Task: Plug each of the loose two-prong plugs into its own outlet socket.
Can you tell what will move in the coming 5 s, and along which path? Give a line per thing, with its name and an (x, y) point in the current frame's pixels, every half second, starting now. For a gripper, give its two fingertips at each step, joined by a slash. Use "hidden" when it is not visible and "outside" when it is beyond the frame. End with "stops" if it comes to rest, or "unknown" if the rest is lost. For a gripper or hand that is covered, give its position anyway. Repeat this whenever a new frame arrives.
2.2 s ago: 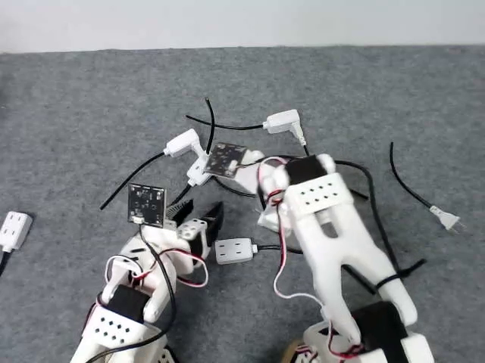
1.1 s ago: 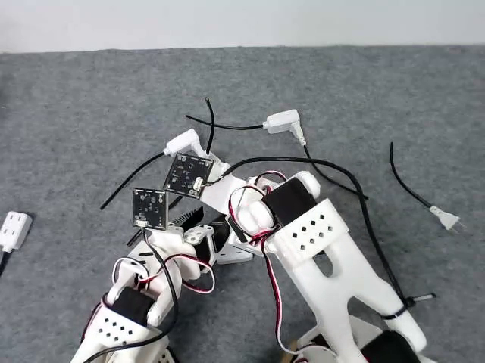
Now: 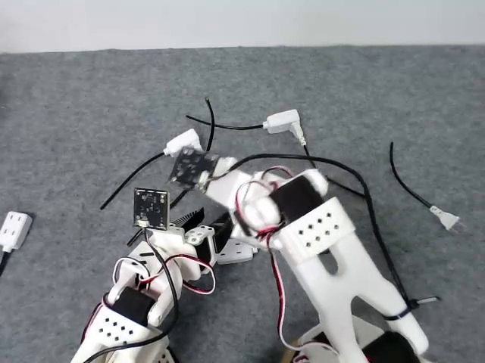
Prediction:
white two-prong plug with black cord: hidden (317, 238) (340, 234) (347, 233) (346, 231) (345, 231) (328, 239) (302, 249) (297, 251) (297, 249) hidden
right gripper: (248, 234)/(253, 225) (281, 231)/(286, 222) (308, 230)/(313, 216) (310, 230)/(316, 211) (309, 227)/(314, 211) (307, 225)/(311, 212) (290, 233)/(293, 223) (263, 247)/(266, 237) (255, 248)/(258, 238) (248, 246)/(251, 236) (244, 245)/(247, 235)

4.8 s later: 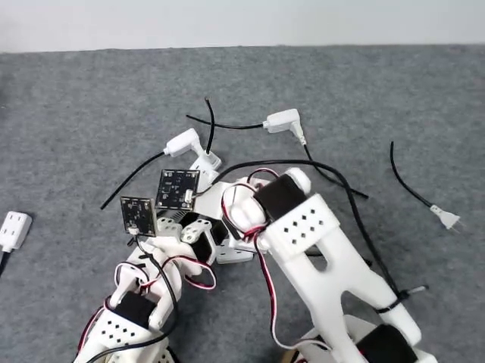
white two-prong plug with black cord: (297, 249) hidden hidden hidden (277, 231) (260, 231) (291, 221) (332, 221) (343, 226) stops
left gripper: (197, 206)/(226, 213) (197, 208)/(226, 216) (197, 209)/(227, 217) (201, 206)/(230, 211) (156, 208)/(183, 204) (116, 225)/(129, 220) (102, 232)/(108, 227) stops
right gripper: (244, 244)/(247, 234) (245, 245)/(248, 235) (244, 243)/(247, 233) (250, 237)/(253, 227) (250, 240)/(252, 230) (239, 247)/(237, 237) (271, 233)/(269, 224) (316, 227)/(316, 214) (322, 234)/(323, 215) (309, 236)/(311, 216) (305, 234)/(306, 217)

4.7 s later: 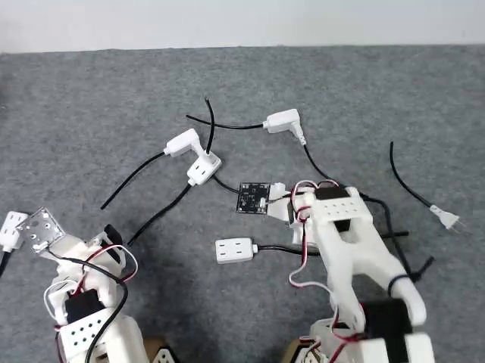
white two-prong plug with black cord: (343, 226) (343, 226) (343, 226) (341, 228) (334, 236) (320, 244) (315, 243) (322, 231) (321, 232) (319, 231) (317, 227)
left gripper: (103, 231)/(108, 225) (103, 231)/(108, 225) (103, 231)/(108, 225) (110, 227)/(118, 220) (147, 211)/(166, 205) (191, 214)/(219, 216) (218, 214)/(251, 222) (216, 211)/(251, 218) (215, 211)/(251, 216) (213, 212)/(250, 215) (209, 211)/(247, 211)
right gripper: (305, 236)/(306, 216) (305, 233)/(306, 217) (305, 230)/(305, 219) (303, 230)/(303, 220) (291, 234)/(292, 224) (275, 243)/(277, 233) (265, 247)/(268, 237) (266, 245)/(268, 235) (266, 243)/(269, 233) (265, 240)/(268, 230) (265, 236)/(269, 226)

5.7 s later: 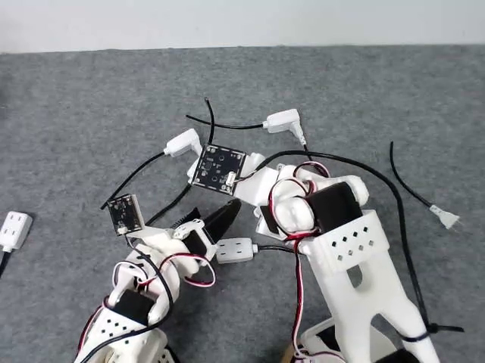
white two-prong plug with black cord: hidden (244, 239) (260, 232) (303, 248) (334, 269) (338, 281) (338, 281) (338, 275) (338, 260) (338, 245) (346, 231)
left gripper: (196, 208)/(239, 200) (151, 216)/(167, 209) (147, 217)/(156, 211) stops
right gripper: (270, 230)/(274, 221) (245, 234)/(246, 226) (292, 221)/(292, 214) (354, 233)/(355, 226) (378, 258)/(381, 246) (341, 286)/(342, 266) (307, 298)/(302, 279) (299, 290)/(294, 276) (299, 267)/(295, 254) (299, 244)/(297, 233) (307, 228)/(306, 217)

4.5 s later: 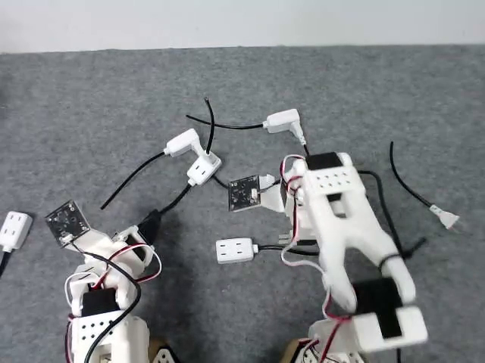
white two-prong plug with black cord: (338, 245) (346, 231) (347, 228) (347, 228) (347, 228) (347, 228) (347, 228) (346, 222) (345, 223) (345, 225) (344, 227)
right gripper: (299, 244)/(297, 233) (307, 228)/(306, 217) (308, 225)/(308, 210) (307, 229)/(307, 210) (306, 232)/(306, 211) (307, 227)/(307, 210) (307, 224)/(308, 213) (303, 222)/(304, 212) (303, 223)/(303, 213) stops

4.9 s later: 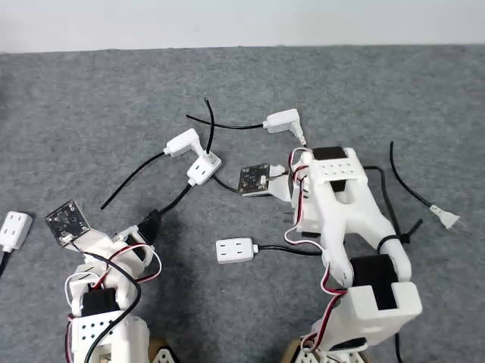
white two-prong plug with black cord: (345, 227) (343, 229) (341, 232) (339, 234) (327, 235) (314, 236) (314, 235) (314, 234) (314, 234) (314, 234) hidden
left gripper: (149, 216)/(157, 210) (145, 218)/(164, 209) (142, 220)/(171, 208) (139, 222)/(178, 206) (179, 216)/(217, 211) (220, 209)/(256, 215) (221, 207)/(257, 213) (219, 204)/(259, 208) (219, 203)/(260, 206) (213, 204)/(253, 206) (185, 210)/(224, 208)
right gripper: (305, 226)/(304, 216) (301, 227)/(300, 217) (298, 228)/(297, 218) (294, 228)/(293, 219) (281, 230)/(282, 220) (268, 231)/(270, 221) (269, 229)/(270, 220) (271, 226)/(272, 216) (271, 225)/(273, 215) (268, 226)/(271, 216) (254, 233)/(255, 223)

